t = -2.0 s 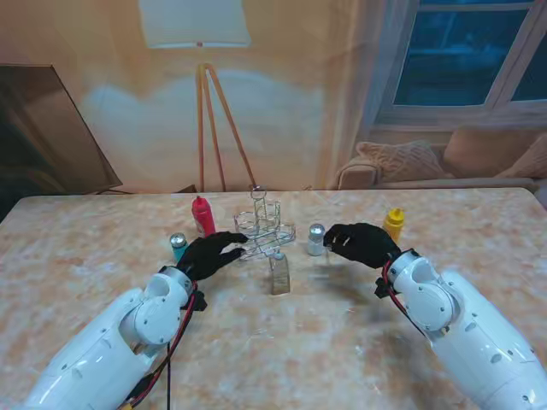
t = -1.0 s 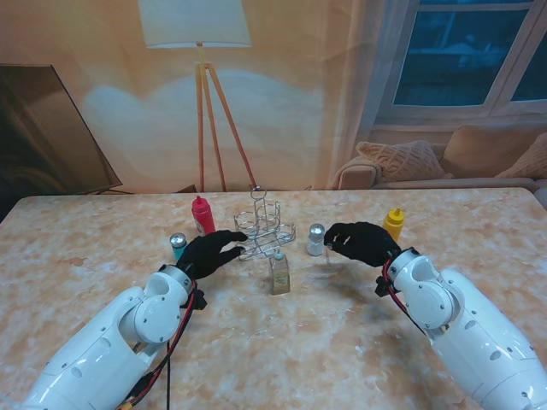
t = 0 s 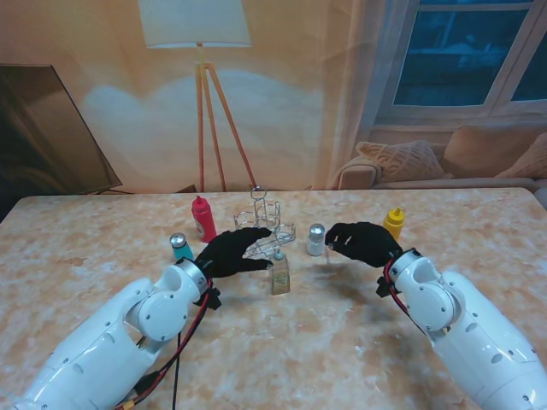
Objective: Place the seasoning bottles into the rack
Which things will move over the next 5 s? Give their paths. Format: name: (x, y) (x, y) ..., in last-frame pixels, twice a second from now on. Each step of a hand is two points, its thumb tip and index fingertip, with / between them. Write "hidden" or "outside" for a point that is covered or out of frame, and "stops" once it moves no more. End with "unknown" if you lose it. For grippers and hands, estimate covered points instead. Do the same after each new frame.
clear glass oil bottle: (279, 273) (279, 273) (279, 273) (281, 274) (280, 274) (281, 275) (280, 271) (279, 251) (279, 235) (275, 233) (273, 234)
left robot hand: (272, 265)/(271, 232) (280, 269)/(282, 233) (287, 279)/(291, 244) (287, 281)/(292, 253) (285, 279)/(290, 257) (287, 281)/(289, 256) (286, 277)/(287, 250) (287, 256)/(284, 229) (288, 240)/(284, 214) (284, 237)/(279, 211) (281, 237)/(279, 214)

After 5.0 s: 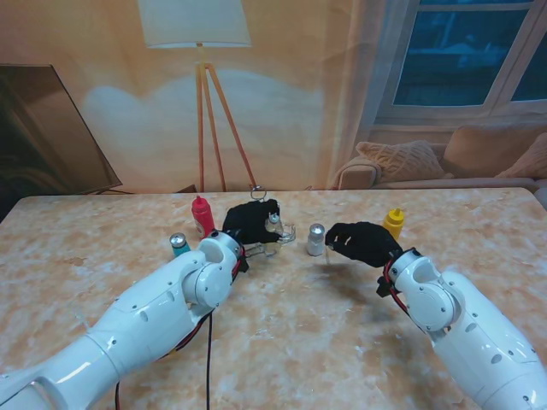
clear glass oil bottle: (273, 234) (272, 233) (271, 233) (270, 235) (269, 237) (270, 240) (271, 243) (269, 243) (267, 242) (264, 241) (262, 240)

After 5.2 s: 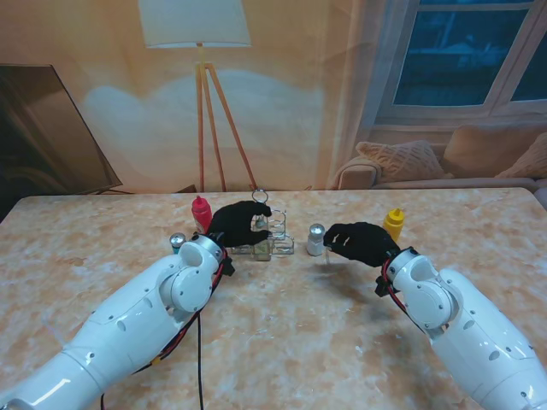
left robot hand: (271, 234)/(271, 214) (264, 234)/(264, 211) (256, 249)/(257, 227) (250, 253)/(251, 232) (247, 253)/(247, 233) stops
right robot hand: (327, 247)/(324, 243) (327, 247)/(324, 243) (327, 247)/(324, 243) (327, 247)/(325, 243) (327, 247)/(324, 243) (323, 239)/(319, 233) (322, 241)/(313, 225) (320, 242)/(307, 222) (317, 242)/(304, 225) (315, 242)/(304, 229) (313, 242)/(307, 232)

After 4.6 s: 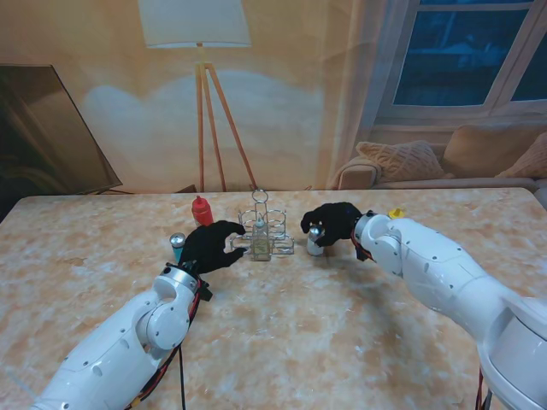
white salt shaker: (316, 240) (314, 241) (313, 242) (310, 244) (307, 241) (305, 237) (301, 233) (294, 230) (290, 229) (286, 232) (283, 236)
right robot hand: (315, 243)/(305, 231) (313, 241)/(308, 232) (313, 242)/(308, 234) (312, 245)/(307, 237) (309, 242)/(303, 234) (305, 238)/(300, 231) (300, 235)/(295, 227) (291, 231)/(286, 223) (285, 229)/(282, 222) (283, 234)/(278, 225) (281, 238)/(276, 230)

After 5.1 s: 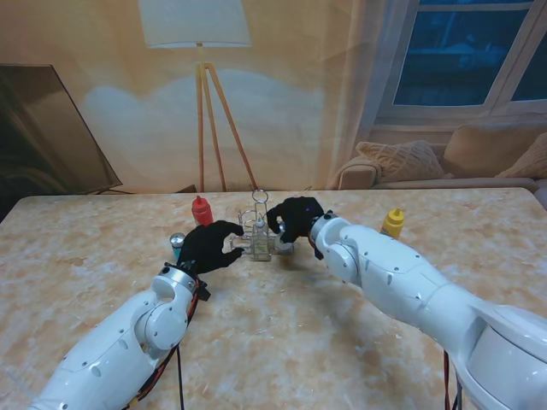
left robot hand: (244, 250)/(243, 232) (244, 250)/(243, 232) (244, 250)/(243, 232) (244, 250)/(243, 232) (244, 251)/(243, 233) (245, 253)/(245, 235) (247, 254)/(247, 237) (237, 259)/(238, 240) (211, 265)/(215, 242) (189, 263)/(195, 241) (179, 261)/(190, 239)
right robot hand: (281, 239)/(276, 231) (279, 239)/(274, 231) (279, 234)/(274, 226) (283, 230)/(281, 221) (298, 231)/(297, 222) (303, 236)/(303, 227) (309, 241)/(309, 233) (312, 244)/(313, 237) stops

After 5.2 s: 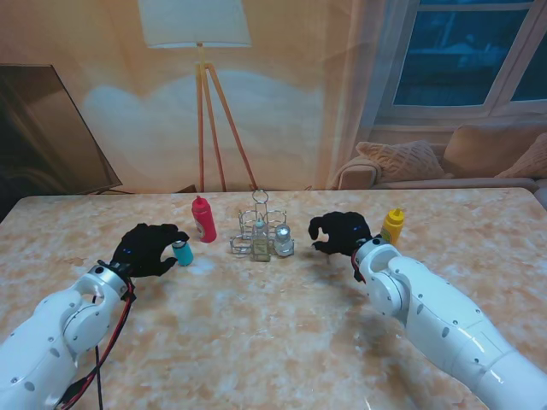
teal shaker: (181, 249) (181, 249) (181, 249) (181, 249) (181, 249) (181, 250) (182, 252) (182, 254) (188, 256) (203, 264) (219, 271)
left robot hand: (176, 260)/(188, 238) (179, 259)/(191, 239) (181, 258)/(193, 239) (181, 257)/(194, 240) (182, 256)/(195, 240) (182, 255)/(195, 242) (180, 254)/(190, 248) (181, 255)/(190, 249) (187, 257)/(196, 250) (202, 264)/(211, 257) (218, 269)/(227, 263)
right robot hand: (313, 245)/(314, 238) (314, 245)/(315, 238) (315, 244)/(316, 237) (317, 243)/(317, 237) (317, 243)/(319, 237) (318, 243)/(320, 238) (320, 243)/(321, 238) (320, 243)/(321, 238) (321, 243)/(323, 237) stops

